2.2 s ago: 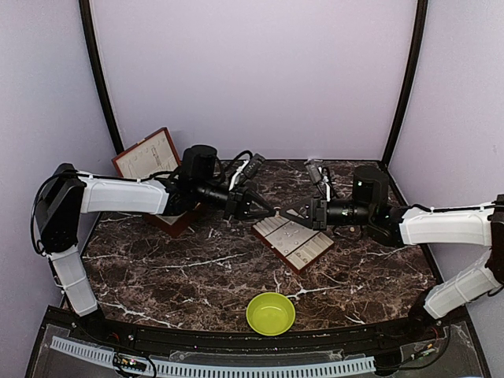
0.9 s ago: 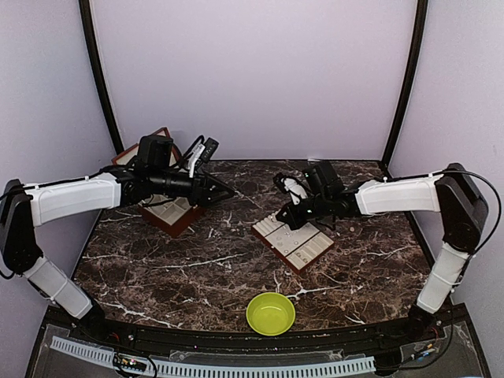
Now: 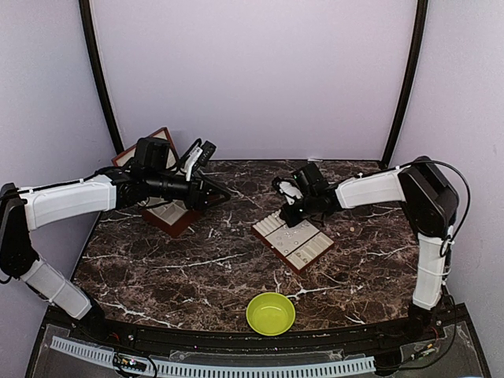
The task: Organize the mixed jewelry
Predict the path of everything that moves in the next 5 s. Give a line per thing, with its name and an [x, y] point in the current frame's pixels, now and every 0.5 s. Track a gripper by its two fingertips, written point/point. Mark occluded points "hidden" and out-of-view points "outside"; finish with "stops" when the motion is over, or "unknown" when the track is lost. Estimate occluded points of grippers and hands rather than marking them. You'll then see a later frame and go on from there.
robot's left gripper: [223, 190]/[229, 197] [223, 190]/[229, 197] [222, 189]/[228, 196] [220, 187]/[227, 194] [217, 186]/[225, 193] [216, 185]/[224, 192] stops
robot's right gripper: [282, 216]/[282, 216] [283, 215]/[284, 214] [287, 214]/[288, 213] [291, 203]/[293, 202] [292, 208]/[294, 207] [292, 210]/[295, 209] [290, 212]/[294, 209] [293, 201]/[299, 198] [291, 209]/[296, 207] stops

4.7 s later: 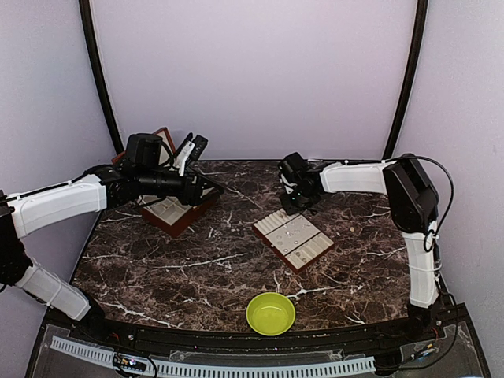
small gold ring: [287, 214] [289, 215] [296, 214] [305, 210] [297, 206] [290, 204] [288, 206] stops
robot's left gripper: [214, 184]/[223, 190] [214, 184]/[223, 190] [214, 180]/[223, 184] [247, 190]/[257, 192] [274, 197]/[284, 197] [281, 203]/[288, 203] [284, 207]/[287, 206] [286, 208]/[287, 208] [286, 209]/[287, 209] [286, 209]/[287, 209] [282, 207]/[282, 207]
robot's right gripper: [292, 207]/[294, 206] [292, 207]/[292, 207] [299, 202]/[300, 202] [306, 200]/[307, 200] [298, 205]/[298, 205] [292, 204]/[292, 204] [290, 207]/[290, 207] [290, 209]/[290, 209] [290, 208]/[290, 208] [289, 209]/[295, 206] [289, 206]/[302, 199]

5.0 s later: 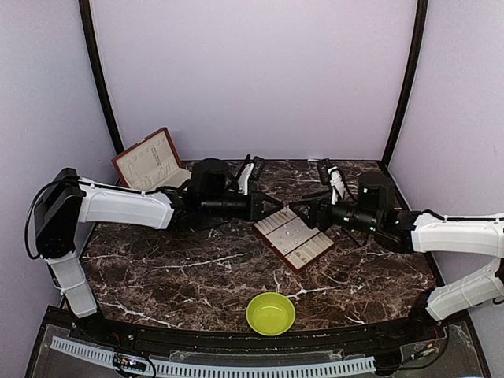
small gold ring: [286, 206] [282, 202] [282, 201] [282, 201] [281, 200] [291, 194] [297, 196] [296, 205] [292, 210] stops
robot's left gripper: [281, 206]/[282, 207] [278, 201]/[278, 202] [278, 201]/[279, 201] [278, 200]/[279, 200] [278, 199]/[278, 199] [266, 191]/[270, 200] [215, 168]/[222, 176] [197, 166]/[208, 176] stops
robot's right gripper: [290, 205]/[302, 199] [293, 202]/[296, 198] [291, 206]/[291, 202] [284, 207]/[285, 206] [283, 206]/[283, 206] [289, 201]/[289, 201] [302, 196]/[302, 196] [296, 204]/[296, 204] [293, 209]/[294, 209] stops

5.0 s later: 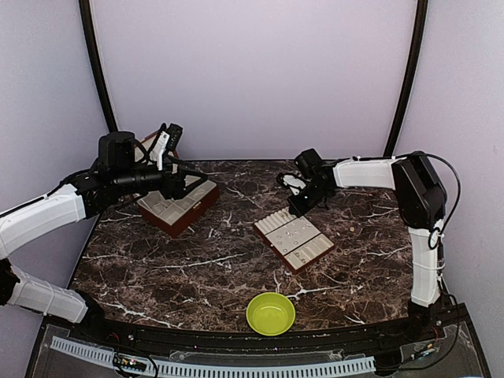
robot's left gripper: [195, 168]/[206, 177] [195, 167]/[206, 177] [194, 166]/[205, 176] [192, 166]/[204, 175] [188, 164]/[201, 173] [187, 165]/[201, 173] stops
robot's right gripper: [292, 212]/[292, 211] [294, 212]/[294, 212] [297, 213]/[302, 210] [296, 204]/[305, 198] [300, 195]/[305, 193] [296, 204]/[299, 203] [293, 208]/[296, 207] [292, 207]/[294, 206] [293, 208]/[295, 208] [292, 208]/[294, 208] [293, 206]/[301, 204]

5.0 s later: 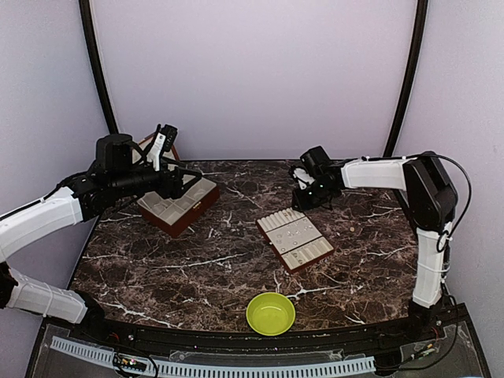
small gold ring: [352, 229] [352, 229] hidden hidden [352, 229] hidden hidden hidden hidden hidden [312, 218]
robot's left gripper: [185, 166]/[200, 175] [179, 163]/[203, 173] [185, 159]/[209, 169] [188, 162]/[210, 172] [189, 163]/[211, 172] [189, 162]/[211, 172] [189, 162]/[211, 172] [190, 164]/[210, 173] [214, 172]/[235, 181] [260, 200]/[280, 207] [285, 205]/[299, 209]
robot's right gripper: [293, 207]/[301, 205] [306, 194]/[327, 190] [347, 216]/[367, 218] [352, 245]/[361, 246] [348, 251]/[353, 251] [348, 249]/[352, 249] [347, 246]/[348, 246] [347, 243]/[347, 243] [349, 231]/[349, 231] [331, 219]/[331, 219] [314, 218]/[315, 218]

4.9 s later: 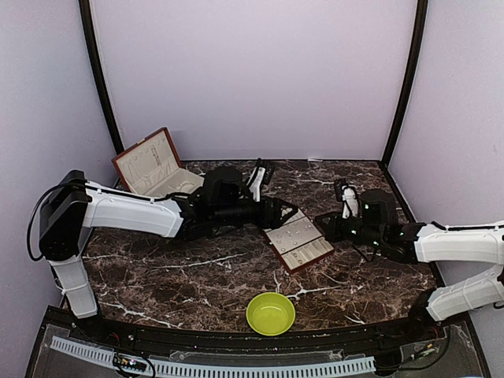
small gold ring: [314, 219] [305, 215] [305, 218] [304, 217] [302, 218] [301, 221] [299, 223] [298, 222] [302, 216] [305, 210] [305, 209]
robot's left gripper: [282, 205]/[297, 210] [292, 213]/[301, 215] [300, 219]/[305, 219] [302, 219]/[303, 219] [297, 219]/[297, 219] [297, 221]/[297, 221] [295, 223]/[295, 224] [294, 222]/[294, 222] [290, 217]/[296, 225] [250, 186]/[262, 193] [195, 170]/[210, 176]
robot's right gripper: [316, 219]/[317, 219] [308, 216]/[309, 216] [306, 217]/[306, 217] [307, 216]/[308, 216] [308, 213]/[315, 210] [304, 219]/[306, 216] [302, 221]/[302, 220] [301, 221]/[301, 220] [303, 218]/[303, 218] [310, 211]/[310, 211] [308, 204]/[308, 204]

